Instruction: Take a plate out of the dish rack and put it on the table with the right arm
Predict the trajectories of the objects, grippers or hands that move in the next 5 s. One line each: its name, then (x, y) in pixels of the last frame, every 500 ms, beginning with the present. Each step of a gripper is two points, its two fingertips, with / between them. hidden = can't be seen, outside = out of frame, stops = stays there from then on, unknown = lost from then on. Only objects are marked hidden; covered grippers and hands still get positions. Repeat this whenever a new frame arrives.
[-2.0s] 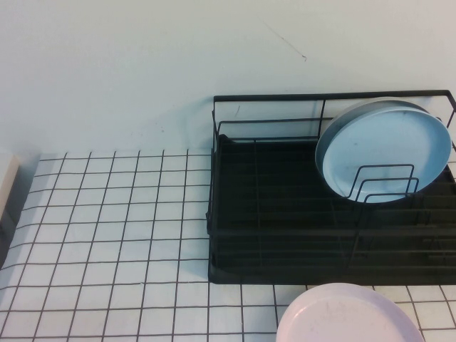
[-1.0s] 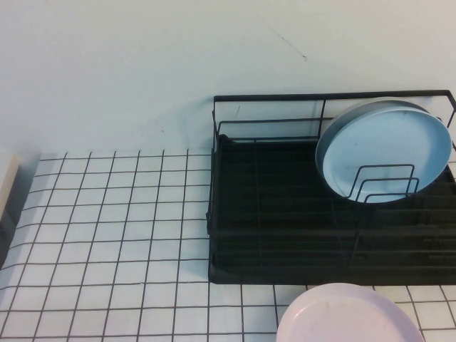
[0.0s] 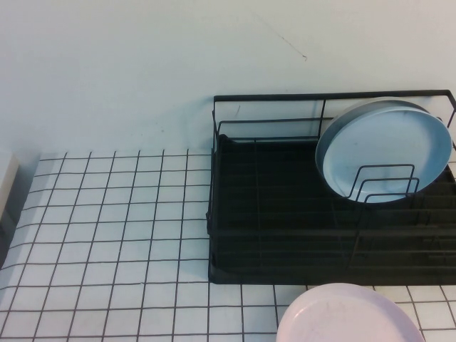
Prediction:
light blue plate: (387, 155) (387, 155) (387, 155) (387, 154) (442, 114) (398, 276) (356, 335) (363, 340) (352, 341) stops
right gripper: outside outside outside (393, 129)/(400, 118) outside (427, 293)/(430, 301) (388, 310)/(392, 317) (414, 328)/(419, 336) outside outside outside

